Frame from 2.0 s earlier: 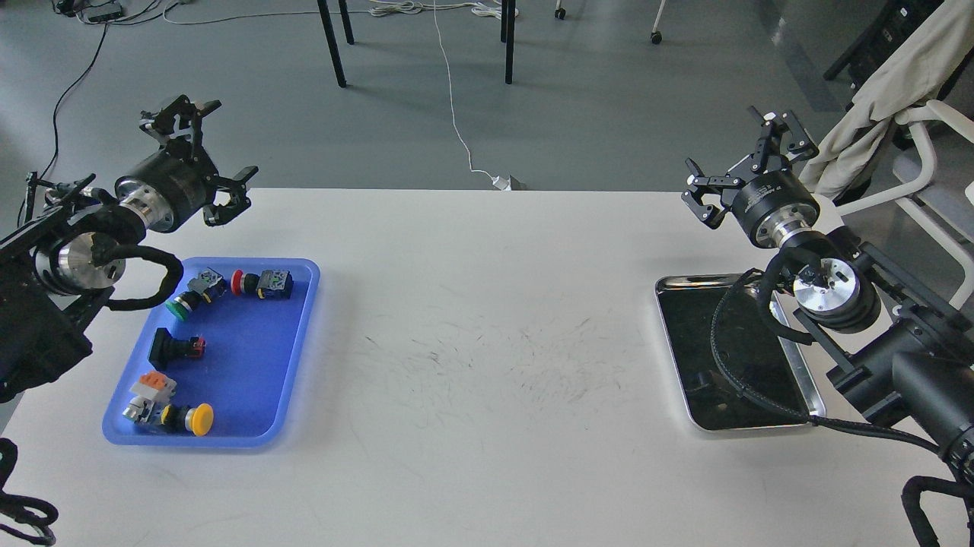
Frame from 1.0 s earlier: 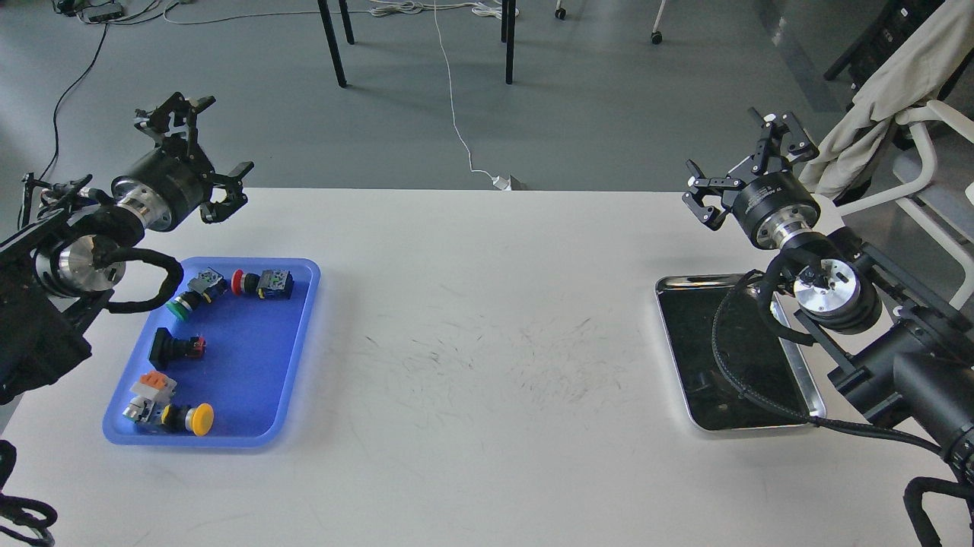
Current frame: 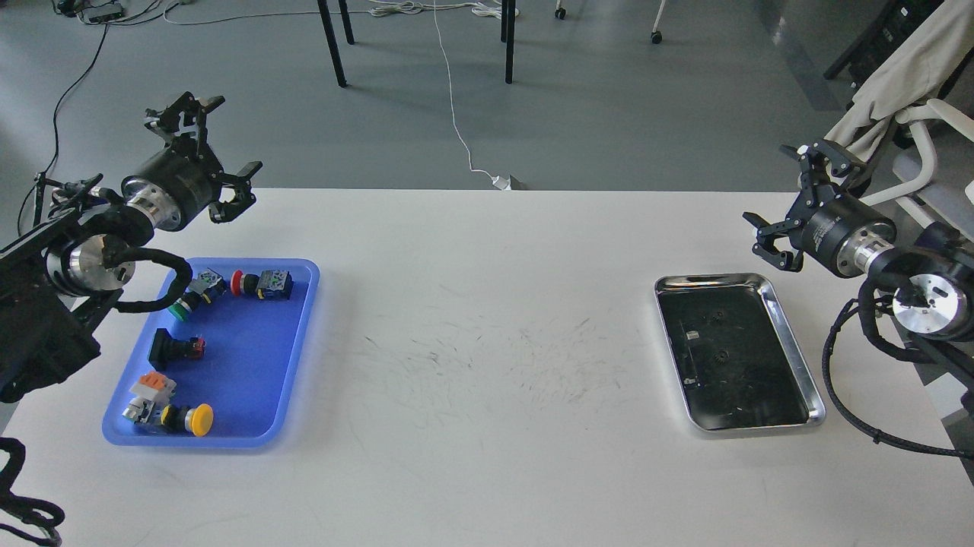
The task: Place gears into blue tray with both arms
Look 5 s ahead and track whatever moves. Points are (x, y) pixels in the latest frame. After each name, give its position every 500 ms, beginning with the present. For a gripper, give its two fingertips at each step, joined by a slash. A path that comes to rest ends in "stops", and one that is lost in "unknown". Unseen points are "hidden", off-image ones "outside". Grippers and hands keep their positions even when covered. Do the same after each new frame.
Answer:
robot's right gripper: (786, 148)/(751, 209) (798, 161)/(784, 227) (805, 131)/(798, 196) (772, 181)/(801, 224) (764, 211)/(809, 230) (752, 259)/(805, 251) (739, 304)/(785, 277) (710, 318)/(753, 292) (705, 330)/(745, 307) (708, 323)/(740, 305) (719, 327)/(738, 316)

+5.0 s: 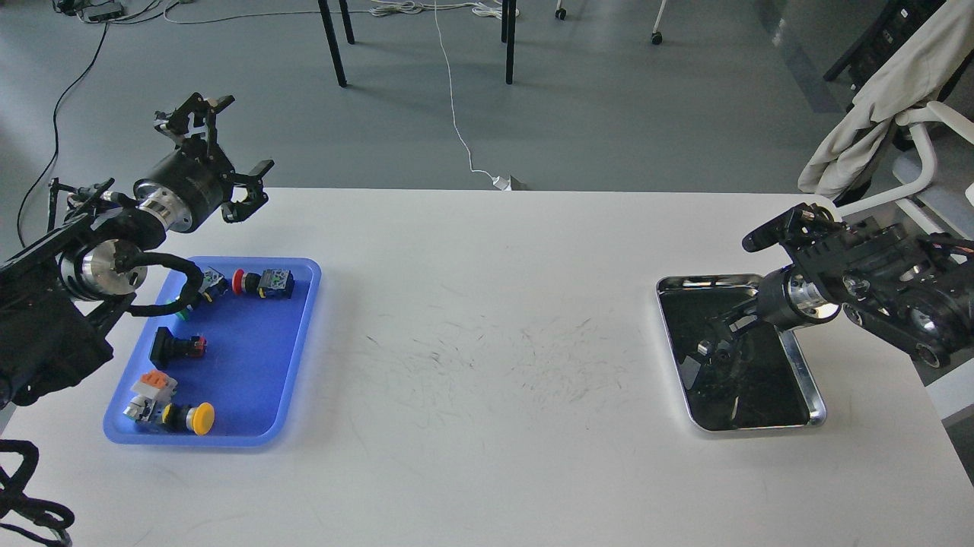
small black gear: (718, 316) (715, 319) (709, 313) (635, 254) (528, 254) (423, 282) (413, 315) (450, 337) (437, 339) (415, 365) (433, 379)
robot's left gripper: (226, 104)/(265, 161) (226, 105)/(265, 162) (226, 106)/(265, 163) (225, 107)/(264, 165) (199, 102)/(239, 160) (184, 97)/(225, 156) (161, 89)/(204, 150) (144, 81)/(189, 143) (143, 80)/(188, 142) (124, 72)/(172, 135) (104, 66)/(155, 130)
robot's right gripper: (719, 328)/(738, 316) (716, 325)/(722, 321) (713, 312)/(714, 311) (660, 253)/(661, 252) (523, 238)/(524, 238) (421, 273)/(422, 272) (402, 327)/(402, 326) (450, 342)/(450, 341) (440, 340)/(441, 339) (417, 366)/(417, 366) (436, 385)/(439, 381)

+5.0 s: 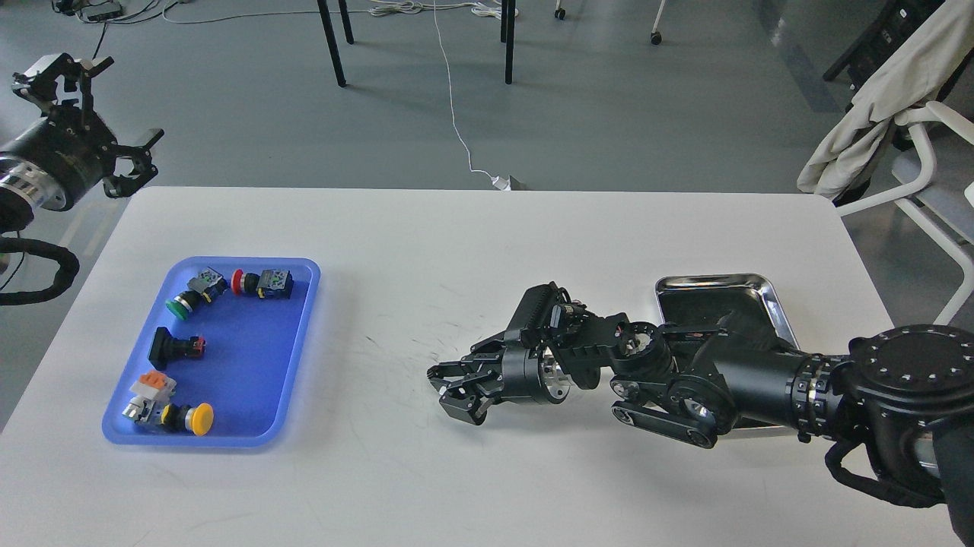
small black gear: (434, 380) (403, 363) (400, 363) (400, 363) (400, 363) (400, 363) (400, 363) (400, 363) (400, 363) (400, 363) hidden
robot's left gripper: (104, 66)/(154, 130) (88, 62)/(139, 128) (68, 58)/(121, 125) (66, 37)/(103, 108) (120, 19)/(139, 84) (211, 66)/(203, 117) (290, 149)/(255, 165) (329, 235)/(290, 226) (376, 316)/(341, 285) (437, 336)/(404, 304) (412, 358)/(383, 320)
robot's right gripper: (436, 386)/(439, 380) (429, 361)/(449, 334) (420, 233)/(457, 215) (470, 96)/(505, 120) (622, 52)/(627, 108) (698, 104)/(684, 161) (714, 136)/(700, 191) (737, 140)/(712, 195) (774, 89)/(739, 147) (820, 38)/(773, 97) (822, 37)/(774, 96)

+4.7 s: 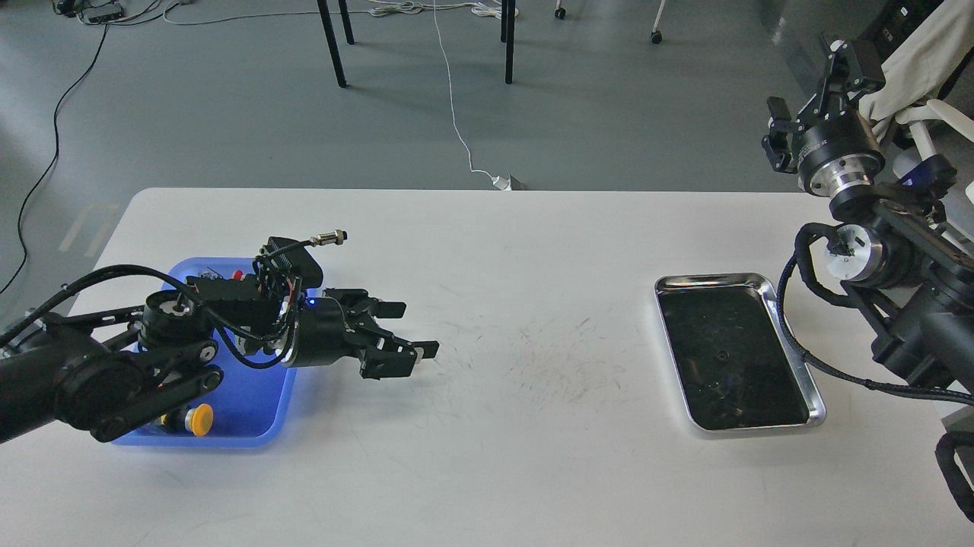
robot's left gripper: (433, 348)/(402, 314) (415, 378)/(390, 331) (418, 357)/(390, 311) (415, 357)/(397, 299) (394, 345)/(370, 293) (395, 352)/(376, 295) (416, 366)/(403, 315) (408, 377)/(397, 332) (409, 382)/(402, 349) (404, 385)/(396, 353) (403, 389)/(396, 365)
robot's right gripper: (822, 35)/(774, 93) (813, 42)/(768, 101) (808, 42)/(764, 101) (810, 40)/(766, 99) (810, 38)/(766, 97) (818, 47)/(774, 106) (837, 58)/(791, 116) (839, 59)/(793, 117) (836, 61)/(791, 119) (834, 74)/(790, 131) (833, 75)/(789, 132)

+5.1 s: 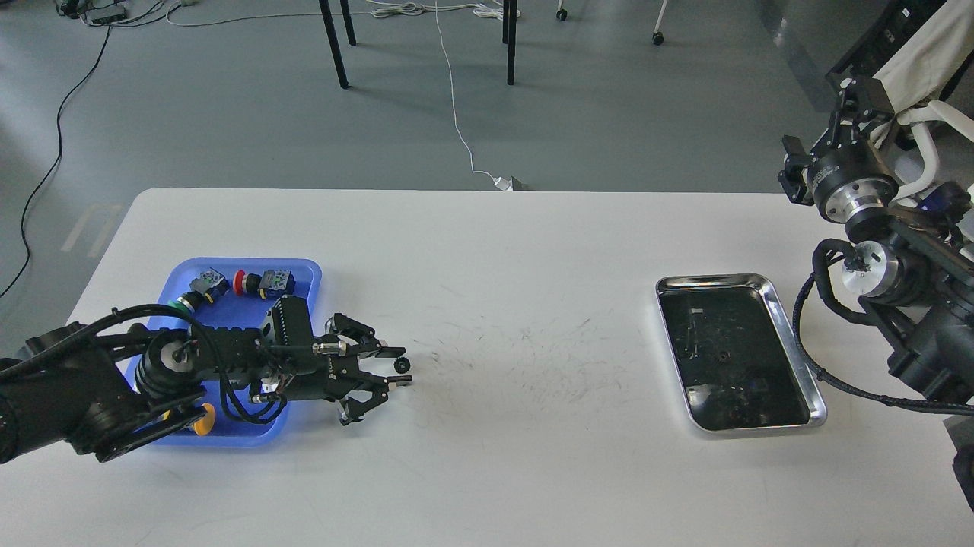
small black gear: (402, 365) (403, 368) (399, 364) (388, 324) (348, 298) (280, 314) (246, 322) (249, 321) (241, 330) stops
robot's left gripper: (402, 389)/(397, 366) (398, 386)/(395, 375) (395, 383)/(394, 378) (394, 331)/(393, 327) (344, 284)/(343, 279) (267, 320)/(265, 315) (248, 327)/(246, 323) (253, 330)/(247, 318) (255, 331)/(247, 316) (254, 330)/(240, 308) (231, 218)/(200, 200)
robot's right gripper: (833, 75)/(789, 132) (832, 76)/(788, 133) (833, 75)/(788, 132) (832, 80)/(788, 137) (825, 83)/(783, 139) (827, 80)/(785, 137) (825, 82)/(783, 139) (823, 83)/(781, 140) (815, 86)/(776, 142) (813, 87)/(774, 144) (805, 93)/(769, 149)

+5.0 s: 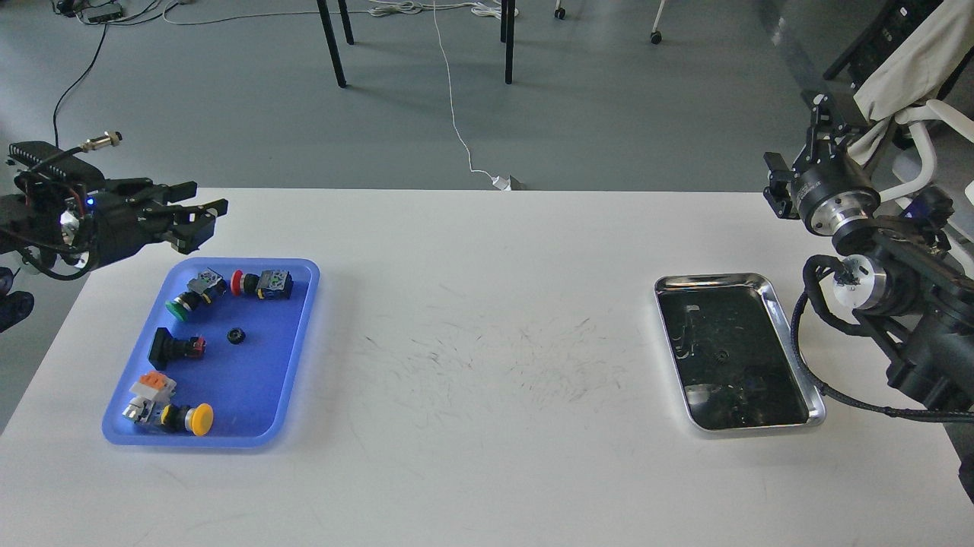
robot's left gripper: (229, 214)/(197, 197) (148, 86)/(105, 98) (156, 39)/(138, 83) (182, 40)/(176, 91) (169, 43)/(186, 101) (196, 55)/(214, 113) (182, 27)/(222, 89) (200, 59)/(241, 118) (214, 76)/(254, 133) stops
robot's right gripper: (805, 93)/(770, 149) (771, 99)/(750, 158) (748, 125)/(751, 179) (778, 87)/(779, 143) (747, 160)/(764, 204) (707, 228)/(745, 241) (687, 265)/(730, 255) (690, 313)/(727, 282) (732, 335)/(762, 291) (732, 366)/(755, 322) (718, 375)/(738, 335)

